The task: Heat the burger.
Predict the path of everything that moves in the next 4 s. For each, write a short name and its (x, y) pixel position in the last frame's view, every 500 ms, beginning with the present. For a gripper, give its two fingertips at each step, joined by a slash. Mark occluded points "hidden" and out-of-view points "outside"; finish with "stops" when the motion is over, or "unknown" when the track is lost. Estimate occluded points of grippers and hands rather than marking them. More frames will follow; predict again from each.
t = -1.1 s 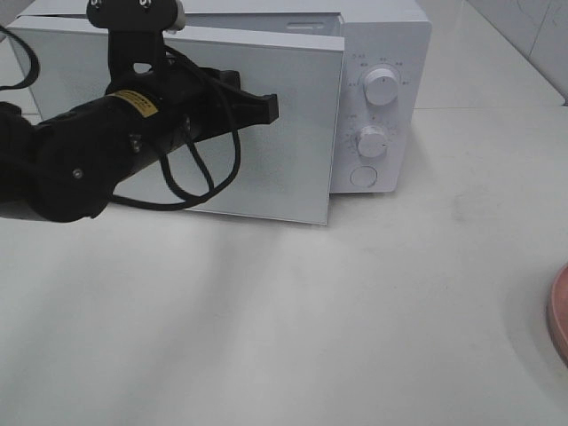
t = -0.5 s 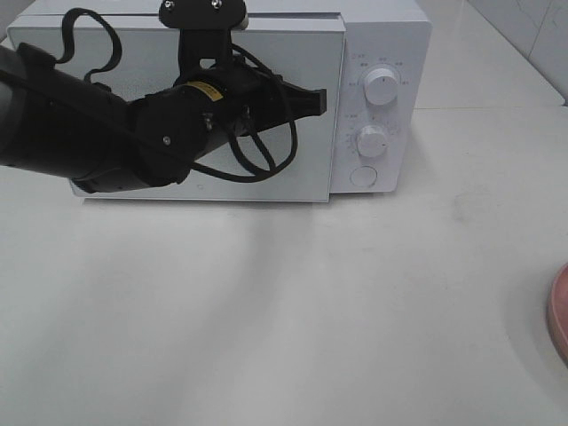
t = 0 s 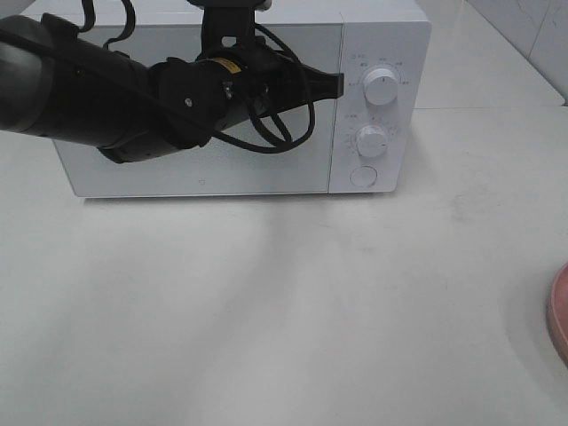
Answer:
black gripper: (343, 88)/(338, 80) (338, 128)/(335, 119) (322, 229)/(327, 216) (204, 266)/(215, 252) outside outside outside outside outside

